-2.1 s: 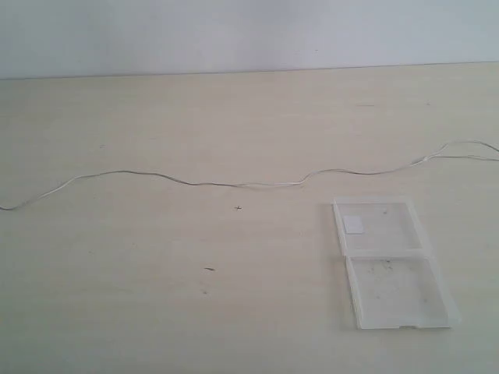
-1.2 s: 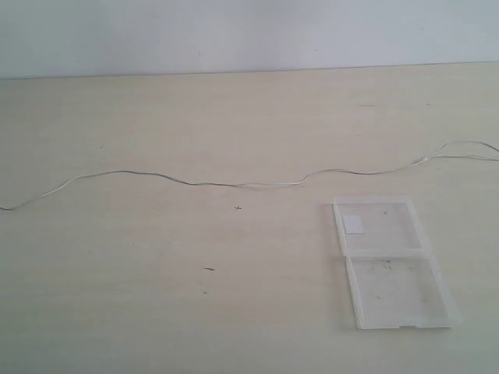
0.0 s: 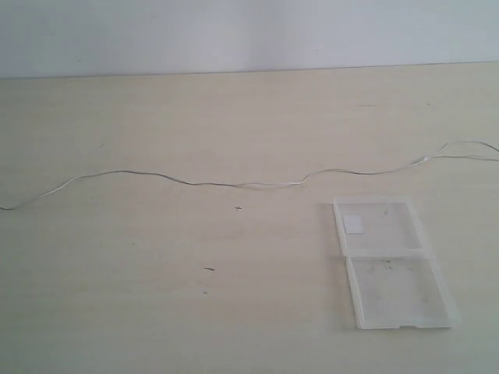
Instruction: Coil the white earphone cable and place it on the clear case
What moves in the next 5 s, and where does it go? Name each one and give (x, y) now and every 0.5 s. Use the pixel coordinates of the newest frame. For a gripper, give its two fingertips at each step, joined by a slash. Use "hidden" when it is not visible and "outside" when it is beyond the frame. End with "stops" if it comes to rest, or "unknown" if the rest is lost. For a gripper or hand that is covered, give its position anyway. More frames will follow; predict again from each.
white earphone cable: (270, 185) (270, 185) (270, 185) (270, 185) (270, 185) (270, 185) (270, 185) (270, 184) (268, 169) (282, 143) (324, 130)
right gripper: outside (389, 72)/(386, 69) (351, 112)/(348, 108) (315, 160)/(313, 155) (300, 182)/(299, 176) (285, 186)/(301, 184) (282, 198)/(287, 197) (292, 201)/(283, 195) (298, 183)/(291, 171) (307, 157)/(304, 143) outside

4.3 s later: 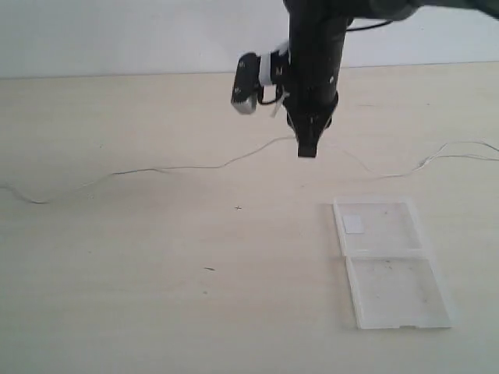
white earphone cable: (265, 148) (307, 135) (350, 122) (320, 134) (317, 125) (311, 126) (302, 135) (289, 139) (294, 140) (287, 142) (291, 142)

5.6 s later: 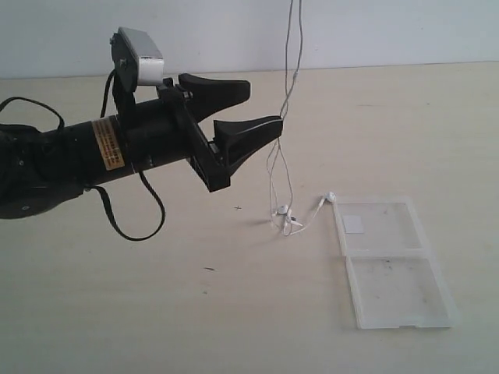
white earphone cable: (286, 142) (295, 143) (293, 144) (292, 145) (291, 146) (288, 146) (288, 148) (283, 137) (276, 123) (269, 109) (265, 104)
left gripper: (281, 125)/(249, 90) (292, 117)/(260, 71) (296, 120)/(267, 72) (301, 123)/(273, 74) (322, 126)/(296, 80) (310, 102)/(306, 94) (311, 103)/(308, 98) (300, 89)/(298, 84) (287, 71)/(284, 66) (274, 53)/(271, 48) (267, 34)/(265, 31)

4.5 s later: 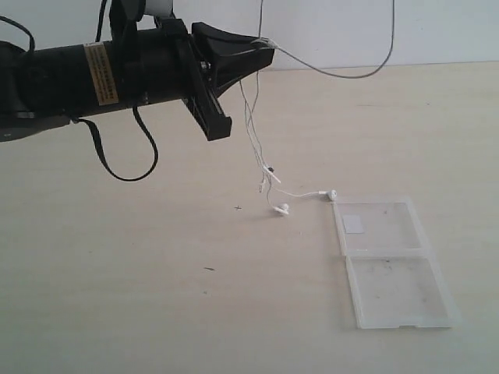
white earphone cable: (269, 109) (265, 104) (261, 98) (257, 94) (256, 99) (252, 103) (248, 105) (246, 103) (243, 102) (241, 98) (239, 93)
left gripper: (274, 53)/(271, 48) (267, 34)/(265, 31) (261, 15)/(259, 14) (256, 0)/(253, 0) (252, 0)/(250, 0) (248, 0)/(246, 0) (251, 0)/(248, 0) (250, 0)/(247, 0) (249, 0)/(246, 0) (251, 0)/(248, 0) (255, 0)/(253, 0)
right gripper: outside outside outside (385, 101)/(393, 95) (350, 151)/(357, 147) (340, 174)/(346, 169) (332, 168)/(347, 160) (313, 146)/(351, 129) (295, 124)/(354, 98) (260, 112)/(335, 77) (222, 109)/(299, 73)

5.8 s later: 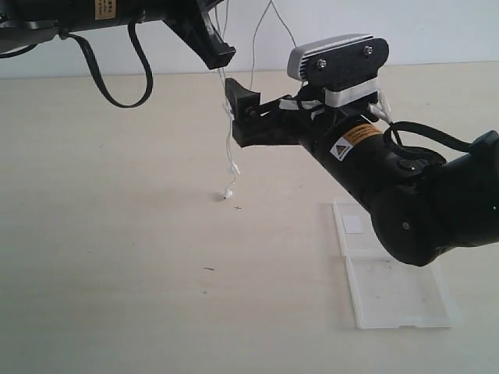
right gripper: (228, 85)/(299, 72) (212, 83)/(282, 72) (209, 74)/(271, 71) (203, 78)/(264, 74) (212, 76)/(251, 74) (231, 71)/(241, 72) (222, 79)/(247, 76) (206, 92)/(262, 77) (203, 104)/(278, 69) (232, 120)/(314, 86) (251, 145)/(332, 100)

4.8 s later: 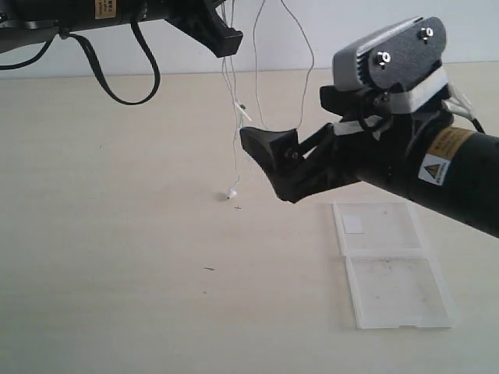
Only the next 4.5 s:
white earphone cable: (245, 93) (244, 95) (249, 93) (252, 93) (251, 93) (248, 95) (251, 95) (252, 97) (254, 97) (260, 97)
right gripper: (242, 137)/(322, 97) (266, 157)/(347, 104) (264, 129)/(349, 78) (249, 115)/(333, 82) (232, 94)/(315, 76) (215, 89)/(293, 75) (227, 88)/(297, 79) (214, 82)/(277, 78) (225, 78)/(264, 79) (240, 77)/(255, 77)

